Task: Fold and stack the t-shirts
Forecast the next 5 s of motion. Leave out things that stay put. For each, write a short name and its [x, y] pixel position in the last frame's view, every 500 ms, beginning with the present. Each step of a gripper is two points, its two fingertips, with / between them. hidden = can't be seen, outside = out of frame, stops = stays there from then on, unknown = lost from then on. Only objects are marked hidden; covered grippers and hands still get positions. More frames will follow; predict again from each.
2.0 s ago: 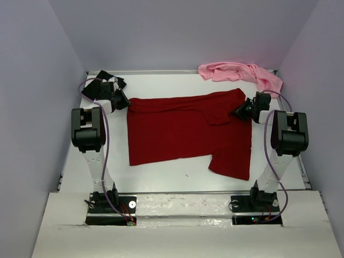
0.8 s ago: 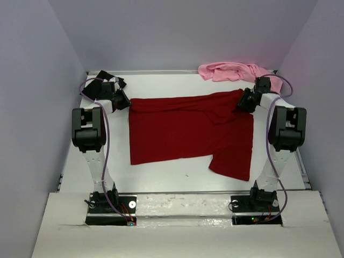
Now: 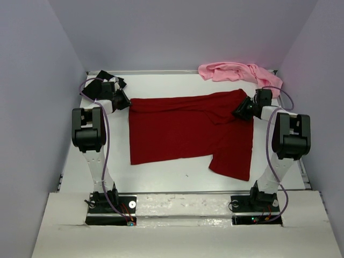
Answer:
robot's left gripper: [131, 104]/[131, 104] [131, 104]/[131, 104] [130, 105]/[136, 103] [146, 99]/[156, 96] [165, 100]/[174, 98] [165, 96]/[174, 94] [163, 100]/[173, 99] [163, 101]/[173, 100] [163, 101]/[172, 100] [162, 102]/[172, 100] [165, 99]/[175, 98]
robot's right gripper: [233, 112]/[236, 115] [242, 107]/[246, 110] [241, 113]/[243, 116] [233, 115]/[236, 118] [231, 115]/[234, 118] [231, 115]/[233, 118] [231, 117]/[231, 117] [230, 116]/[230, 116] [227, 124]/[227, 124] [227, 126]/[229, 129] [235, 113]/[238, 116]

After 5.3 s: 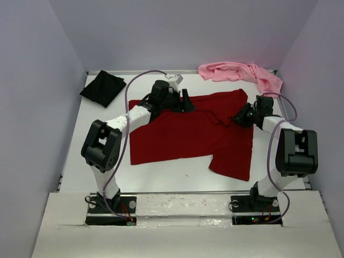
robot's left gripper: [186, 107]/[194, 107] [198, 116]/[202, 116] [204, 125]/[212, 125] [217, 119]/[226, 119] [210, 120]/[221, 122] [203, 119]/[213, 122] [210, 123]/[220, 126] [217, 117]/[226, 121] [214, 120]/[223, 124] stops

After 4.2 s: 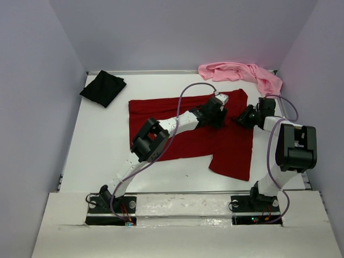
robot's left gripper: [213, 121]/[222, 125] [215, 119]/[221, 122] [213, 119]/[222, 123] [213, 119]/[221, 123] [210, 120]/[221, 126] [212, 121]/[221, 126] [213, 122]/[217, 124] [213, 121]/[214, 122] stops
robot's right gripper: [235, 120]/[237, 123] [234, 121]/[237, 123] [235, 116]/[237, 119] [234, 117]/[236, 119] [235, 118]/[235, 118] [235, 118]/[235, 118] [235, 118]/[235, 118] [235, 118]/[235, 118] [238, 115]/[238, 115] [244, 107]/[244, 107] [243, 111]/[243, 111]

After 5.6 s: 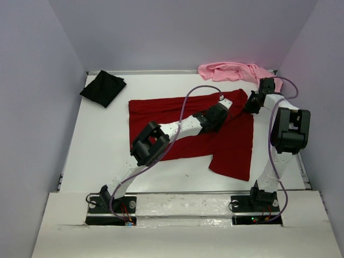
robot's left gripper: [211, 122]/[217, 126] [209, 119]/[221, 126] [210, 108]/[218, 112] [216, 113]/[218, 114] [217, 115]/[217, 115] [217, 116]/[217, 116] [216, 117]/[216, 117] stops
robot's right gripper: [244, 111]/[244, 111] [243, 111]/[243, 111] [241, 110]/[241, 110] [241, 109]/[241, 109] [241, 110]/[241, 110] [239, 111]/[243, 113] [236, 113]/[240, 116] [230, 118]/[233, 121] [230, 116]/[232, 118] [232, 114]/[235, 116] [233, 115]/[235, 117]

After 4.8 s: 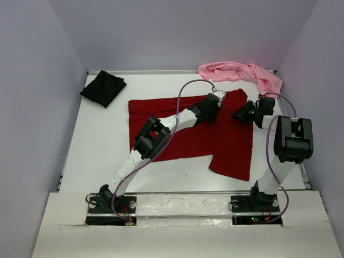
robot's left gripper: [214, 116]/[214, 116] [214, 116]/[214, 116] [213, 116]/[213, 116] [213, 115]/[213, 115] [213, 116]/[213, 116] [208, 115]/[216, 119] [214, 119]/[224, 125] [213, 124]/[218, 127] [208, 122]/[218, 129] [211, 123]/[220, 131] [211, 120]/[220, 128]
robot's right gripper: [233, 114]/[235, 116] [234, 115]/[234, 115] [234, 103]/[234, 103] [235, 120]/[235, 120] [236, 121]/[239, 122] [232, 116]/[235, 117] [234, 112]/[234, 112] [229, 114]/[229, 114] [226, 115]/[226, 115] stops

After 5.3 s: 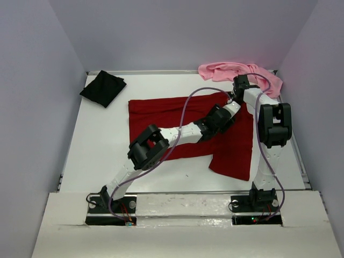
robot's left gripper: [214, 115]/[223, 123] [210, 116]/[220, 124] [212, 116]/[221, 124] [213, 118]/[222, 125] [214, 118]/[222, 124] [218, 117]/[223, 121] stops

